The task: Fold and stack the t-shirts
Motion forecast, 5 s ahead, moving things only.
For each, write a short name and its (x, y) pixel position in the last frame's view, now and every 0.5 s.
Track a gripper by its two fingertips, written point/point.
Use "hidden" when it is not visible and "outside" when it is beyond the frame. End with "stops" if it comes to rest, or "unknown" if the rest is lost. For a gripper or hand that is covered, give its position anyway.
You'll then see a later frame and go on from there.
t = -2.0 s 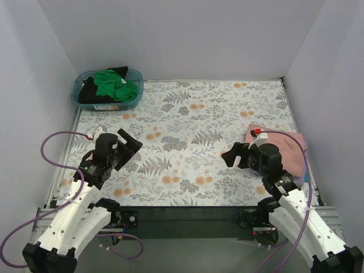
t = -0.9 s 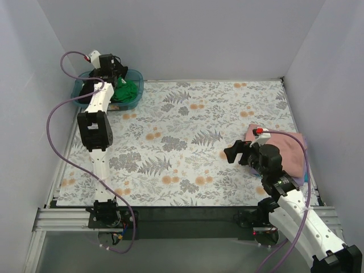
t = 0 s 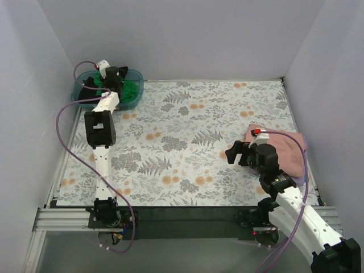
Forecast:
green t-shirt: (116, 86) (117, 85) (141, 70) (188, 105) (197, 168) (198, 173) (196, 171) (184, 143) stops
robot's left gripper: (116, 83)/(118, 79) (116, 67)/(116, 66) (143, 35)/(144, 33) (172, 46)/(172, 45) (172, 123)/(181, 109) (159, 147)/(167, 131) (160, 165)/(167, 148) (160, 164)/(167, 146) (179, 159)/(191, 145) (187, 160)/(195, 154) (184, 161)/(186, 159)
robot's right gripper: (226, 150)/(244, 150) (226, 151)/(243, 151) (227, 151)/(244, 151) (233, 150)/(250, 150) (228, 161)/(245, 160) (214, 184)/(228, 181) (203, 171)/(214, 169) (186, 135)/(195, 133) (213, 139)/(231, 139) (225, 161)/(242, 163) (226, 167)/(243, 170)

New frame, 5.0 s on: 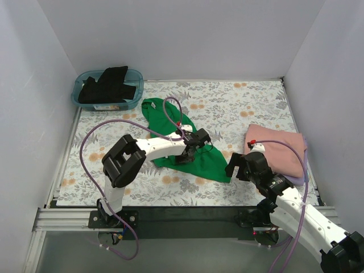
green t-shirt: (183, 146) (183, 146) (182, 145) (179, 144) (178, 141) (176, 132) (171, 123) (158, 158) (189, 163) (183, 153) (173, 126)
robot's left gripper: (183, 161)/(186, 159) (185, 159)/(186, 158) (182, 154)/(182, 154) (141, 145)/(141, 145) (134, 151)/(134, 151) (134, 114)/(134, 114) (35, 62)/(35, 62) (67, 58)/(67, 58) (130, 85)/(130, 85) (147, 87)/(147, 87) (127, 79)/(127, 79)
robot's right gripper: (226, 168)/(243, 171) (226, 169)/(244, 172) (223, 172)/(241, 174) (219, 178)/(234, 179) (221, 178)/(223, 178) (237, 131)/(237, 131) (291, 99)/(291, 99) (275, 95)/(275, 95) (239, 110)/(239, 110) (232, 103)/(232, 103) (238, 99)/(238, 99)

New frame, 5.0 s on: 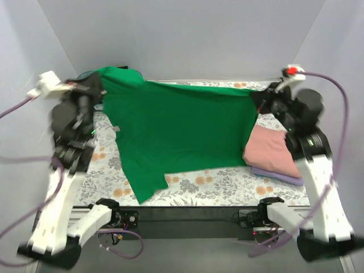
green t-shirt: (173, 126) (147, 161) (171, 162) (179, 160) (181, 159) (181, 160) (181, 166) stops
robot's left gripper: (99, 69)/(99, 69) outside (82, 69)/(82, 69) (137, 101)/(137, 101) (138, 100)/(138, 100) (134, 109)/(134, 109) (132, 131)/(132, 131) (133, 150)/(133, 150) (129, 156)/(128, 138) (151, 138)/(156, 123) (154, 141)/(156, 135)
robot's right gripper: (252, 92)/(252, 92) (295, 117)/(295, 117) (251, 104)/(251, 104) (228, 114)/(228, 114) (228, 110)/(228, 110) (230, 114)/(230, 114) (235, 127)/(235, 127) (235, 134)/(236, 134) (227, 133)/(244, 132) (210, 138)/(225, 136) (212, 143)/(228, 142)

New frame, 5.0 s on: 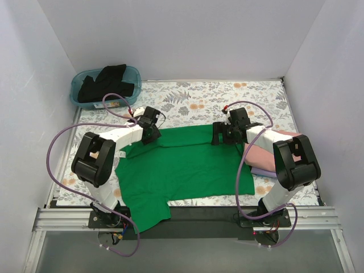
robot's left gripper: (154, 140)/(156, 135) (154, 141)/(154, 141) (154, 153)/(154, 152) (153, 157)/(159, 139) (148, 140)/(153, 123) (144, 159)/(149, 141) (145, 168)/(151, 150) (137, 152)/(140, 133) (135, 159)/(136, 141) stops
robot's right gripper: (212, 143)/(228, 142) (212, 141)/(228, 140) (212, 141)/(227, 140) (212, 140)/(228, 139) (212, 140)/(228, 139) (212, 140)/(228, 139) (212, 140)/(228, 139) (192, 147)/(207, 142) (155, 161)/(168, 157) (153, 160)/(160, 159) (152, 162)/(152, 162)

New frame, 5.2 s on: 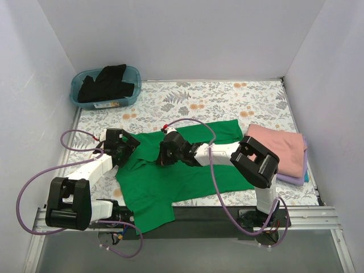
green t-shirt: (181, 168) (181, 168) (180, 169) (180, 169) (174, 161) (173, 154) (172, 150) stops
robot's left gripper: (134, 158)/(134, 140) (133, 159)/(133, 140) (130, 161)/(131, 143) (131, 153)/(132, 135) (131, 142)/(132, 124) (129, 129)/(130, 112) (129, 128)/(130, 110) (154, 185)/(161, 166) (141, 203)/(155, 190) (147, 193)/(151, 189) (145, 189)/(145, 189)
robot's right gripper: (156, 162)/(156, 162) (162, 162)/(162, 162) (157, 162)/(172, 159) (196, 135)/(212, 136) (205, 126)/(221, 127) (205, 117)/(220, 118) (215, 114)/(231, 113) (225, 142)/(242, 143) (225, 152)/(241, 154) (226, 154)/(243, 156) (226, 162)/(242, 165)

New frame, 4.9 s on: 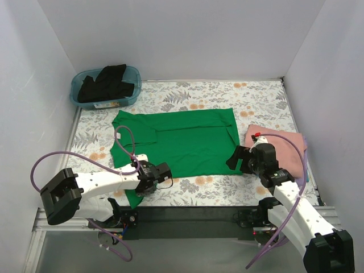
green t-shirt: (172, 148) (172, 148) (172, 147) (173, 147) (173, 146) (173, 145) (174, 144) (176, 141) stops
robot's left gripper: (146, 190)/(146, 190) (141, 188)/(141, 188) (139, 182)/(139, 182) (140, 175)/(140, 175) (140, 175)/(140, 175) (139, 174)/(139, 174) (140, 160)/(140, 160) (141, 149)/(141, 149) (141, 151)/(141, 151) (140, 151)/(140, 151) (139, 141)/(139, 141)
robot's right gripper: (227, 161)/(242, 164) (227, 167)/(240, 171) (236, 170)/(236, 170) (235, 169)/(239, 170) (235, 168)/(242, 170) (238, 166)/(238, 166) (238, 164)/(238, 164) (236, 151)/(237, 152) (238, 170)/(244, 171) (237, 166)/(237, 166) (237, 144)/(237, 144)

